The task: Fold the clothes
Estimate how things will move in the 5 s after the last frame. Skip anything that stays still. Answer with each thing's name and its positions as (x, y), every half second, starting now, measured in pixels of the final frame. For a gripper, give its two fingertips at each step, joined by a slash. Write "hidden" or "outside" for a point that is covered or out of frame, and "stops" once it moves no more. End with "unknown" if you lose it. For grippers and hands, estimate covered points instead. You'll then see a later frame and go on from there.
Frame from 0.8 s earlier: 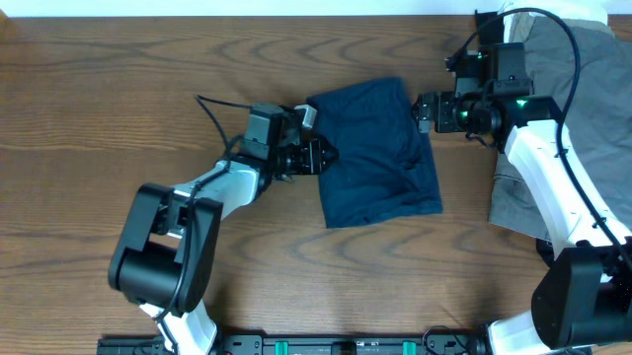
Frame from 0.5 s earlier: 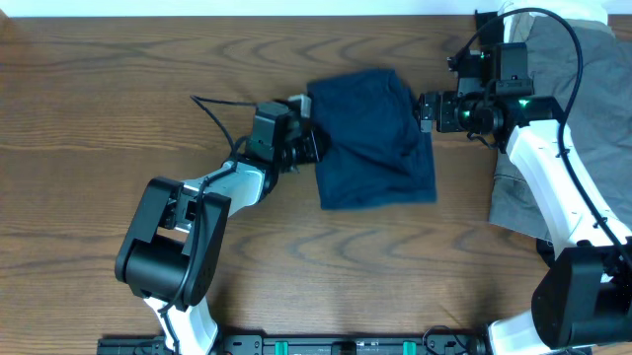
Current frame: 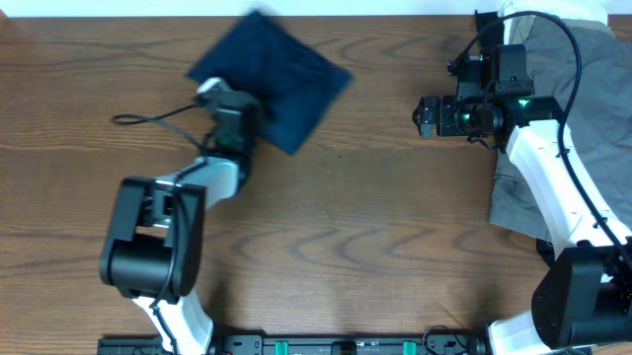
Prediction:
folded navy blue garment: (270, 82) (154, 89) stops
robot's left gripper: (233, 104)/(234, 104) (142, 136)/(152, 118) (134, 134)/(175, 115) (112, 91)/(159, 86) (103, 85)/(147, 81) (115, 92)/(159, 91) (44, 45)/(109, 41) (25, 39)/(97, 34) (46, 67)/(114, 62) (68, 100)/(131, 96) (69, 102)/(132, 97)
robot's right gripper: (416, 115)/(460, 115) (415, 117)/(459, 116) (415, 115)/(459, 115) (411, 116)/(455, 114) (411, 119)/(455, 116) (403, 116)/(448, 110) (420, 71)/(473, 58) (433, 80)/(491, 63) (468, 106)/(533, 88) (454, 188)/(510, 177) (447, 204)/(502, 191)

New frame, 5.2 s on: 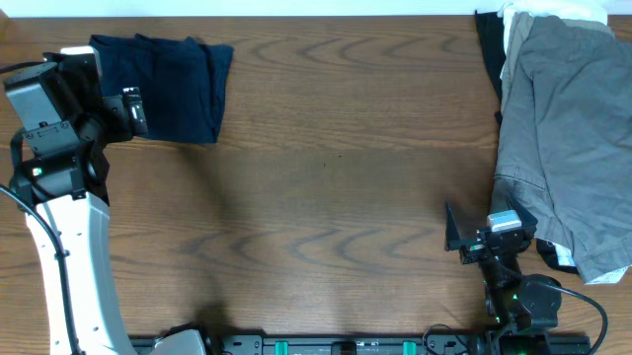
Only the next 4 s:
robot's left gripper: (69, 102)/(132, 97) (69, 102)/(132, 97) (69, 108)/(136, 104) (165, 172)/(221, 177) (174, 197)/(226, 199) (169, 200)/(222, 200) stops

